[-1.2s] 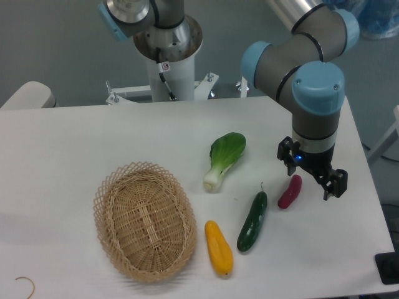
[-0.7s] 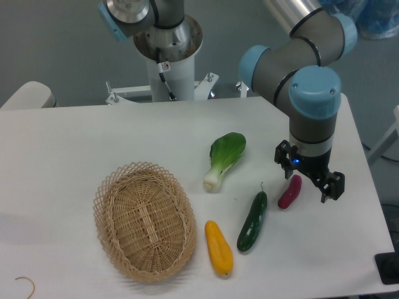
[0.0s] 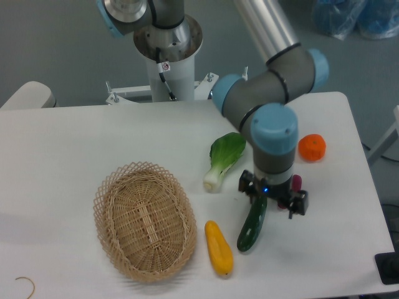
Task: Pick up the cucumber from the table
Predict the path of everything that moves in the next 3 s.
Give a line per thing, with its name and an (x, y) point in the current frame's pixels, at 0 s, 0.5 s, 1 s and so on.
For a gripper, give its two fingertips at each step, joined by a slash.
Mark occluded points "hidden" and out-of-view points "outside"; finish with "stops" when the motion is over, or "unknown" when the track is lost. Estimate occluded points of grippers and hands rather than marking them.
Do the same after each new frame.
dark green cucumber: (252, 222) (252, 222) (252, 222) (252, 222) (260, 218) (268, 192) (281, 166)
gripper: (289, 214)/(254, 201) (273, 225)/(240, 214) (271, 227)/(239, 216) (261, 226)/(245, 220) (261, 224)/(255, 221) (269, 195)/(263, 191) (287, 165)/(280, 160)

